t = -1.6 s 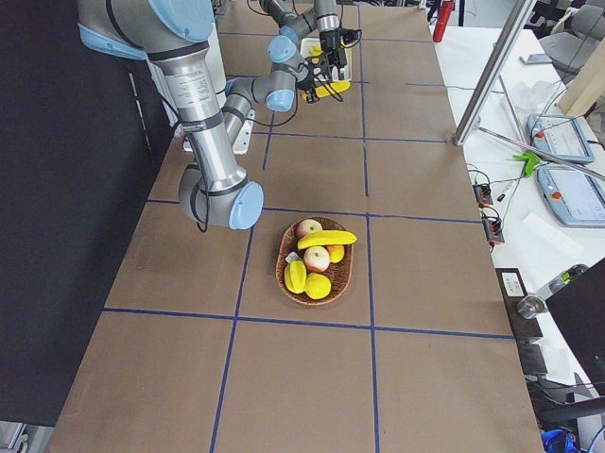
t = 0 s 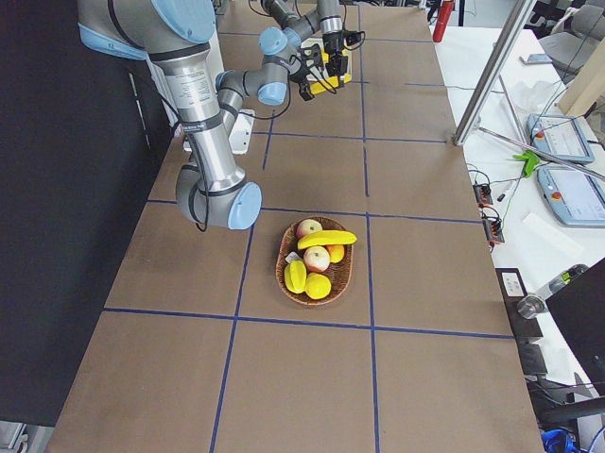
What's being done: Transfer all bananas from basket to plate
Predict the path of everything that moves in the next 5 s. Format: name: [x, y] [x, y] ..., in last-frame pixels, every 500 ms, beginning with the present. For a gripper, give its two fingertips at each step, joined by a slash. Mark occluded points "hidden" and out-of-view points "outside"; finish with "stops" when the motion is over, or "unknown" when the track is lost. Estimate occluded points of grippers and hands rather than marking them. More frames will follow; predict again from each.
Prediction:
yellow banana: [330, 84] [332, 73] [331, 66] stops
robot's left gripper: [337, 91]/[341, 90] [342, 82]/[345, 83] [338, 67]/[341, 70] [335, 61]/[337, 65] [337, 58]/[339, 62] [338, 52]/[344, 62] [345, 59]/[353, 67] [337, 74]/[345, 80] [335, 79]/[342, 82] stops
robot's right gripper: [308, 75]/[312, 97] [301, 67]/[305, 89] [311, 81]/[313, 103] [317, 86]/[318, 107] [318, 87]/[320, 108] [320, 87]/[321, 109] [322, 112]/[323, 134] [320, 150]/[322, 172] [323, 180]/[324, 203] [321, 210]/[320, 234] [320, 224]/[319, 248]

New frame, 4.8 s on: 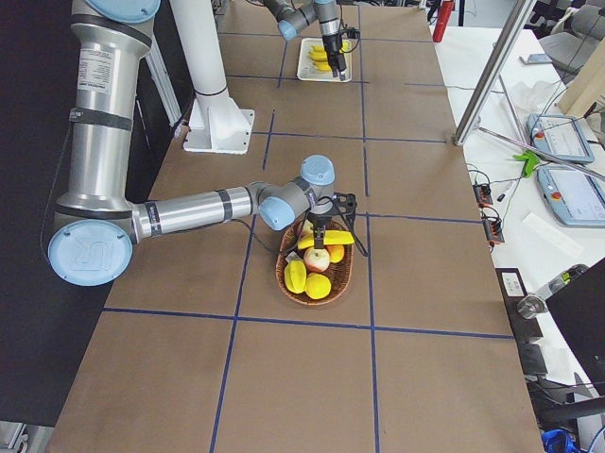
yellow banana: [327, 239] [327, 239] [328, 236] [336, 227] [342, 196] [347, 151] [342, 124] [331, 109] [320, 94] stops
robot's left gripper: [335, 79]/[342, 82] [335, 79]/[342, 82] [335, 79]/[342, 82] [335, 78]/[342, 81] [335, 79]/[342, 82] [335, 78]/[342, 81] [335, 78]/[342, 77] [334, 78]/[342, 73] [326, 86]/[335, 82] [317, 92]/[325, 88] [318, 97]/[324, 95]
robot's right gripper: [320, 222]/[320, 246] [319, 226]/[318, 249] [319, 231]/[319, 241] [324, 224]/[324, 235] [337, 195]/[338, 206] [344, 144]/[343, 153] [324, 111]/[323, 120] [308, 98]/[308, 107] [303, 88]/[304, 97] stops

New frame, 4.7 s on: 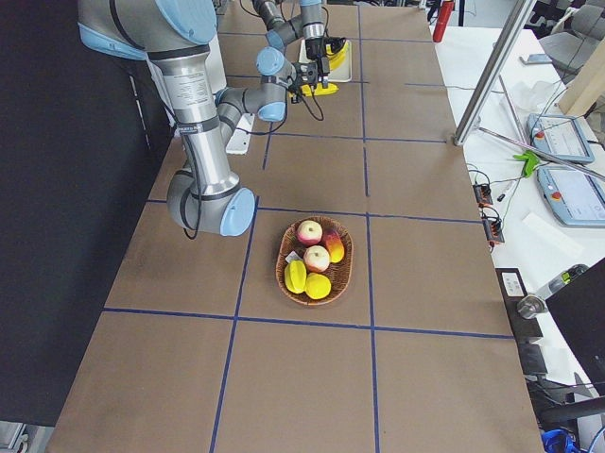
yellow banana: [318, 90] [317, 90] [317, 91] [323, 91] [332, 83] [331, 74] stops
robot's left gripper: [317, 94]/[325, 90] [319, 98]/[323, 97] [321, 98]/[324, 97] [331, 98]/[334, 98] [341, 88]/[344, 90] [338, 76]/[340, 78] [335, 69]/[337, 72] [333, 64]/[337, 71] [339, 55]/[344, 62] [352, 32]/[353, 42] outside/[356, 4]
robot's right gripper: [303, 86]/[303, 95] [303, 86]/[303, 95] [301, 78]/[301, 99] [298, 69]/[299, 93] [302, 76]/[301, 100] [317, 99]/[317, 122] [322, 106]/[322, 129] [328, 112]/[328, 135] [343, 138]/[345, 161] [362, 183]/[367, 208] [365, 224]/[372, 253]

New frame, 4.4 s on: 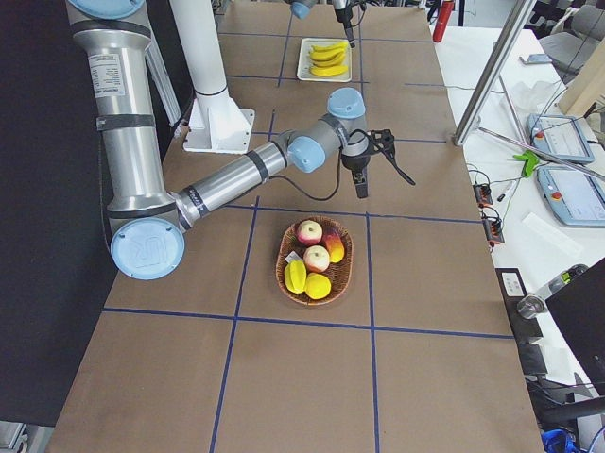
robot's left gripper: [350, 40]/[352, 48] [358, 0]/[356, 11] outside outside/[339, 2] stops
robot's right gripper: [358, 173]/[363, 197] [366, 217]/[373, 245] [361, 235]/[368, 265] [358, 245]/[363, 275] [350, 266]/[352, 297] [350, 266]/[348, 299] [348, 268]/[345, 301] [343, 278]/[342, 311] stops

